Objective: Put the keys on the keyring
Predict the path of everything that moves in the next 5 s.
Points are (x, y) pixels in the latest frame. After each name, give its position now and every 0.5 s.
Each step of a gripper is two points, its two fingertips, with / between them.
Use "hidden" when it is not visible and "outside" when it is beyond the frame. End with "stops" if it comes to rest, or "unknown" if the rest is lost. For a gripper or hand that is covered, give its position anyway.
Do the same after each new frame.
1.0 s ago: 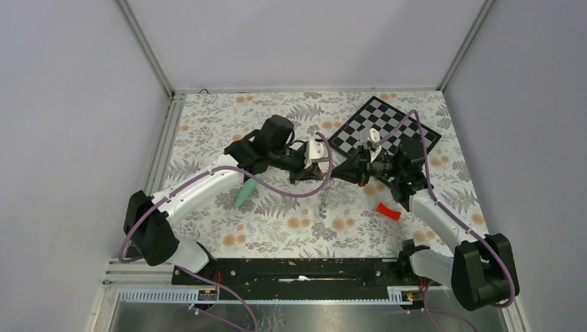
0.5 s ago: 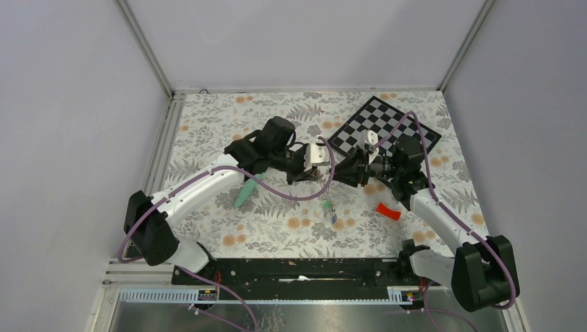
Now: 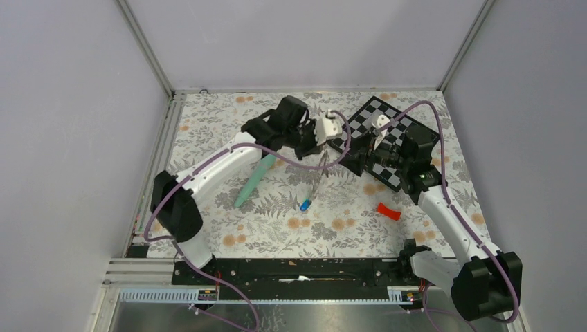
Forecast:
large metal keyring with tagged keys: (319, 174) (312, 141) (293, 172) stops
robot's left gripper: (319, 151)/(319, 151) (303, 152)/(303, 152) (287, 191)/(288, 193) (286, 198)/(291, 212) (251, 140)/(268, 158) (197, 141)/(220, 144) (205, 168)/(220, 169) (208, 171)/(221, 172) (191, 152)/(212, 154) (188, 125)/(209, 127) (187, 115)/(213, 123)
robot's right gripper: (337, 159)/(344, 144) (347, 149)/(359, 137) (348, 148)/(361, 136) (349, 148)/(362, 136) (350, 153)/(368, 136) (352, 155)/(372, 140) (352, 158)/(371, 143) (352, 160)/(370, 145) (354, 160)/(373, 145) (358, 145)/(379, 132) (369, 142)/(395, 131)

